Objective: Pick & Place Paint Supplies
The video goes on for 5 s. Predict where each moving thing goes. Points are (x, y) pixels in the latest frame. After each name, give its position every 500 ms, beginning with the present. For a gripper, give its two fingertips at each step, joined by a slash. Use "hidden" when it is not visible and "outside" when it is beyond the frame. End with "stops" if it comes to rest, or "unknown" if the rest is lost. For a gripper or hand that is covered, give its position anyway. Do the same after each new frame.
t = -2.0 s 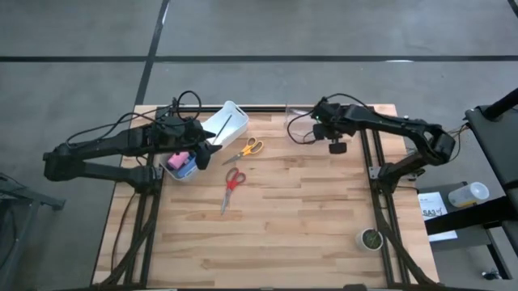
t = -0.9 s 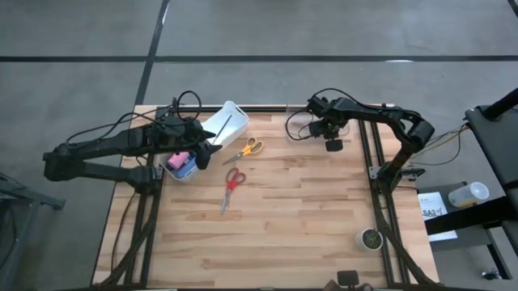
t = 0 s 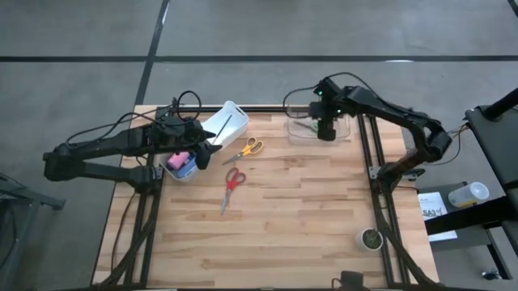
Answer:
robot's left gripper: (216, 135)/(222, 147) (216, 135)/(222, 147) (216, 135)/(222, 147) (216, 135)/(222, 147) (216, 135)/(222, 147) (216, 135)/(222, 147) (217, 134)/(223, 145) (218, 137)/(224, 146) (236, 140)/(241, 149) (245, 129)/(253, 137) (252, 138)/(261, 145)
robot's right gripper: (317, 124)/(317, 118) (306, 119)/(308, 112) (323, 128)/(325, 122) (330, 133)/(333, 128) stops

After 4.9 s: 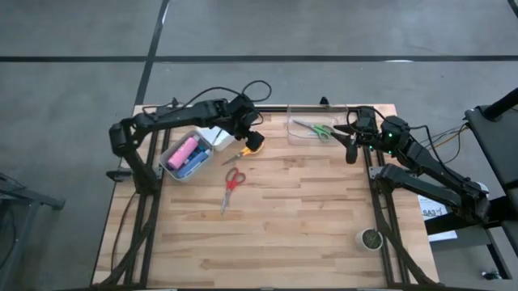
robot's left gripper: (252, 136)/(260, 143) (253, 141)/(261, 148) (250, 147)/(258, 154) (255, 148)/(263, 155) (260, 150)/(268, 156) (257, 143)/(267, 149) (258, 151)/(267, 157) (260, 153)/(264, 156) (262, 154)/(262, 155) (262, 154)/(263, 155) (264, 147)/(265, 148)

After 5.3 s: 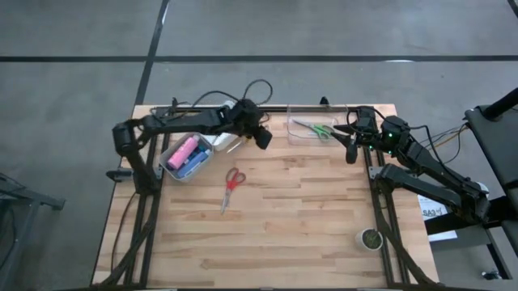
yellow-handled scissors: (247, 137) (261, 114) (280, 100) (295, 101) (306, 107) (311, 114) (308, 118) (308, 118) (316, 133) stops
robot's left gripper: (268, 134)/(269, 135) (278, 108)/(278, 109) (288, 98)/(289, 99) (310, 101)/(311, 102) (319, 103)/(320, 104) (320, 115)/(320, 116) (317, 120)/(318, 121) (316, 118)/(317, 120) (316, 117)/(318, 122) (301, 107)/(304, 112) (258, 127)/(264, 132)

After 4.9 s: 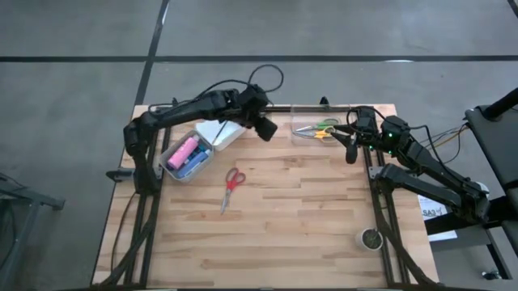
red-handled scissors: (231, 188) (231, 188) (231, 188) (231, 188) (231, 188) (232, 190) (234, 191) (239, 184) (263, 157) (286, 131) (299, 121)
robot's left gripper: (263, 120)/(268, 124) (247, 164)/(252, 169) (240, 176)/(246, 180) (240, 178)/(246, 181) (240, 181)/(246, 184) (241, 182)/(244, 183) (243, 182)/(244, 183) (245, 178)/(245, 178) (266, 145)/(267, 145) (279, 116)/(280, 116) (295, 103)/(296, 103)

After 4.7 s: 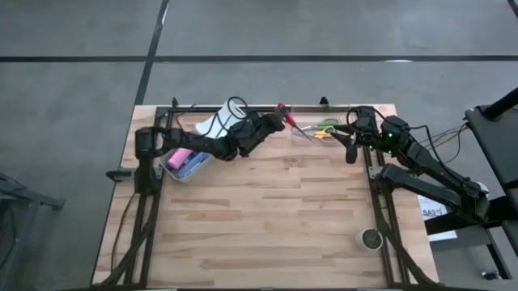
red-handled scissors: (294, 123) (303, 121) (307, 118) (308, 116) (312, 121) (310, 124) (309, 124) (308, 124) (308, 127) (309, 133) (311, 136)
robot's left gripper: (285, 108)/(285, 108) (300, 105)/(300, 105) (300, 103)/(301, 102) (301, 101)/(302, 101) (307, 106)/(308, 106) (305, 112)/(306, 111) (300, 109)/(301, 108) (299, 110)/(300, 109) (298, 110)/(300, 109) (298, 110)/(302, 108) (300, 106)/(303, 104)

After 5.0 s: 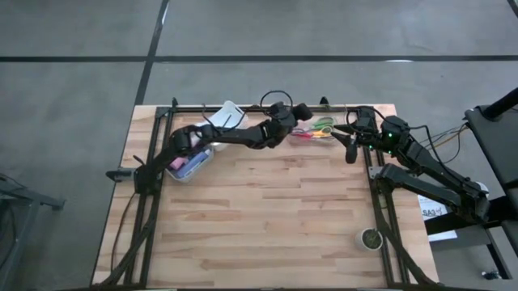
robot's left gripper: (300, 106)/(303, 104) (292, 108)/(298, 109) (287, 126)/(288, 126) (279, 146)/(279, 146) (235, 147)/(235, 147) (201, 149)/(201, 150) (183, 163)/(183, 164) (194, 171)/(194, 171) (201, 176)/(201, 177) (204, 181)/(204, 181) (204, 181)/(204, 181)

